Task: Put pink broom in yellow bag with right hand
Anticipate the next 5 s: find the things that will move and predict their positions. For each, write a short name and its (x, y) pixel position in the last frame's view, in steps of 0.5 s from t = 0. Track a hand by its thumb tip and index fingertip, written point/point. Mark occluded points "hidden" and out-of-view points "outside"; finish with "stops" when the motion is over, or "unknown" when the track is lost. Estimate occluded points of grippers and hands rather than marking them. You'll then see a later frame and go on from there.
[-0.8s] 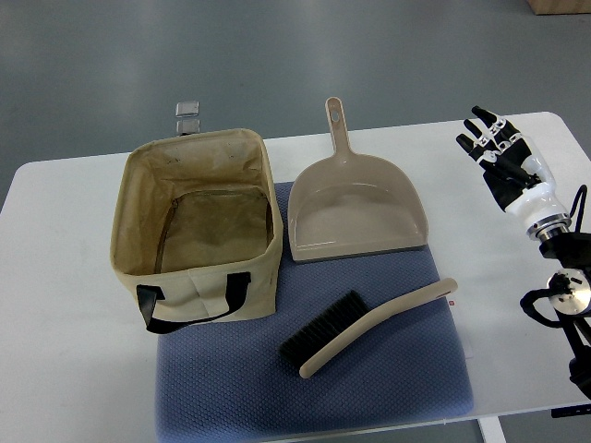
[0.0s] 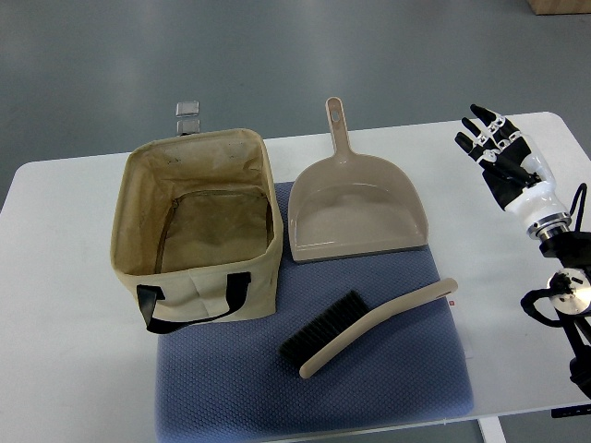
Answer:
pink broom with black bristles: (361, 326) (361, 326) (361, 326) (361, 326) (361, 326) (361, 326) (361, 313) (371, 262) (396, 128) (288, 135) (227, 174)
black and white robot hand: (482, 162)/(457, 137) (497, 156)/(470, 131) (463, 153)/(452, 124) (420, 211)/(404, 174) (409, 270)/(381, 236) (408, 302)/(379, 281) (406, 295)/(381, 283) (416, 237)/(397, 228) (447, 106)/(427, 93) (336, 98)/(313, 83) (312, 92)/(283, 55)

